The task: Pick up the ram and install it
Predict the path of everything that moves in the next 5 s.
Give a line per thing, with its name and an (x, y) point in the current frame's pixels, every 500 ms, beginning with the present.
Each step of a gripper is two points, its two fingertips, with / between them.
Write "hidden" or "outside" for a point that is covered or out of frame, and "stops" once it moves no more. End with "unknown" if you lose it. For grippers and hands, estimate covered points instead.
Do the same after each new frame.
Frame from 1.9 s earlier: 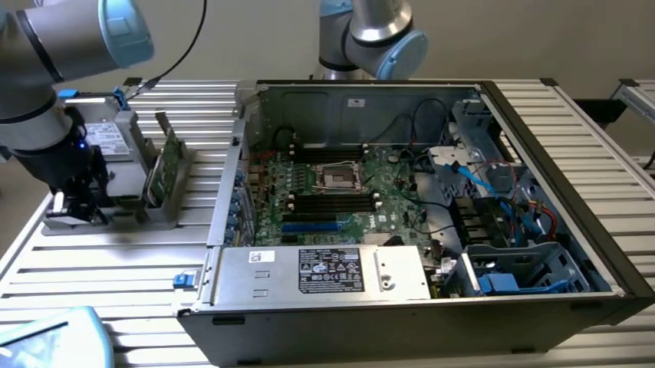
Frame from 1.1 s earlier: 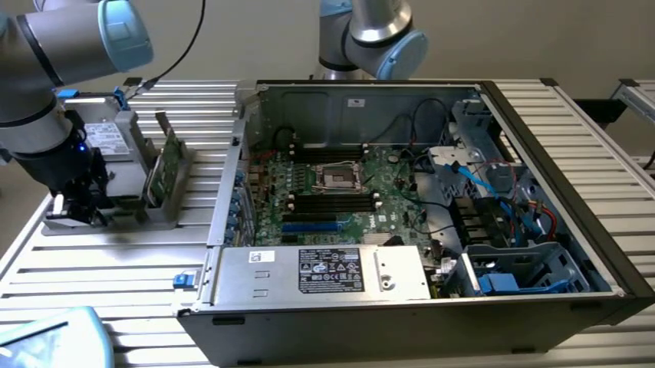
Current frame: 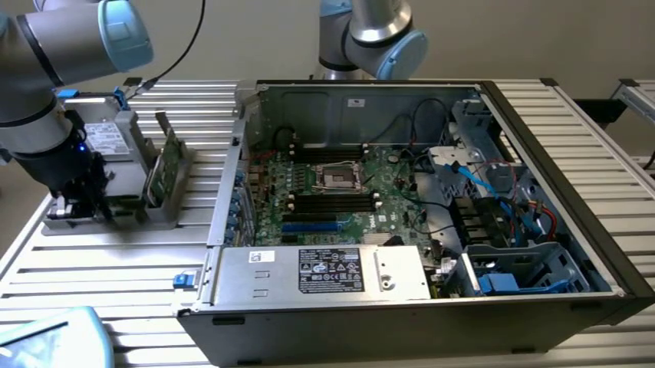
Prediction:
green RAM stick: (96, 214) (96, 214) (96, 214) (96, 214) (96, 213) (95, 212) (94, 211) (93, 210) (91, 208) (88, 202) (84, 194)
gripper: (103, 215)/(102, 218) (103, 216)/(102, 217) (103, 216)/(102, 218) (103, 216)/(102, 218) (102, 215)/(101, 217) (101, 214)/(100, 215) (99, 213)/(99, 215) (97, 212)/(97, 213) (96, 210)/(95, 211) (92, 202)/(91, 204) (90, 193)/(89, 195)

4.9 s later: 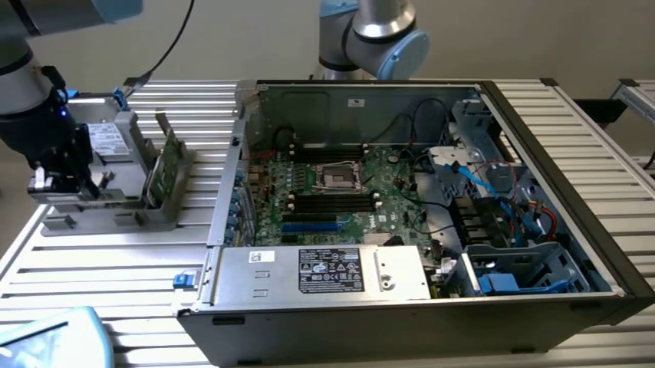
green RAM stick: (84, 196) (85, 185) (86, 175) (87, 164) (89, 152) (90, 140) (96, 127) (107, 119) (123, 116) (140, 114) (156, 112)
gripper: (90, 195)/(89, 197) (91, 185)/(90, 186) (94, 174)/(93, 176) (99, 163)/(98, 165) (104, 151)/(103, 153) (106, 138)/(106, 140) (113, 126)/(112, 127) (123, 113)/(122, 114) (138, 109)/(137, 111) (157, 110)/(156, 112) (176, 111)/(175, 112)

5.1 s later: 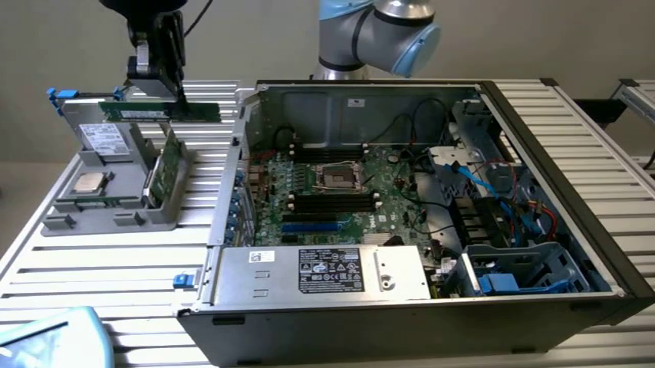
green RAM stick: (160, 111) (179, 112) (199, 112) (221, 112) (241, 112) (261, 112) (281, 113) (300, 113) (319, 116) (337, 120) (341, 123)
gripper: (179, 111)/(179, 112) (199, 111)/(198, 113) (218, 111)/(218, 113) (237, 112)/(237, 113) (256, 112)/(256, 113) (275, 111)/(275, 113) (294, 111)/(294, 113) (313, 111)/(313, 113) (331, 115)/(332, 117) (348, 118)/(349, 120) (356, 121)/(356, 123)

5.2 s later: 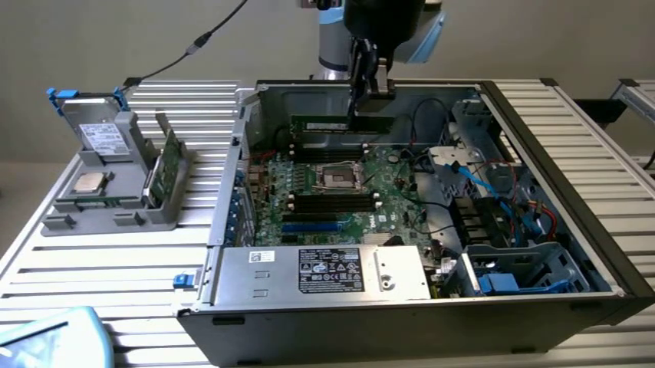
green RAM stick: (343, 125) (342, 129) (341, 132) (341, 134) (342, 137) (342, 138) (343, 139) (343, 139) (342, 141) (341, 144) (336, 150)
gripper: (356, 122)/(356, 124) (355, 126)/(356, 128) (354, 130)/(355, 131) (353, 133)/(354, 135) (353, 137)/(353, 138) (357, 138)/(357, 139) (357, 138)/(357, 139) (357, 138)/(357, 139) (357, 138)/(357, 139) (355, 142)/(355, 144) (349, 147)/(349, 149)

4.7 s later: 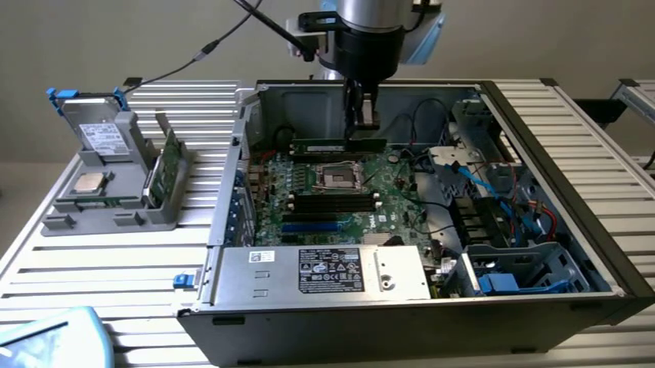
green RAM stick: (339, 147) (335, 151) (336, 156) (339, 160) (342, 163) (342, 167) (340, 171) (339, 175) (337, 179) (337, 183) (336, 186)
gripper: (352, 144)/(353, 146) (346, 149)/(346, 150) (347, 153)/(347, 154) (349, 157)/(349, 158) (354, 161)/(354, 162) (354, 165)/(355, 167) (353, 169)/(353, 171) (350, 173)/(350, 175) (349, 177)/(349, 179) (347, 181)/(347, 182) (346, 184)/(346, 185)

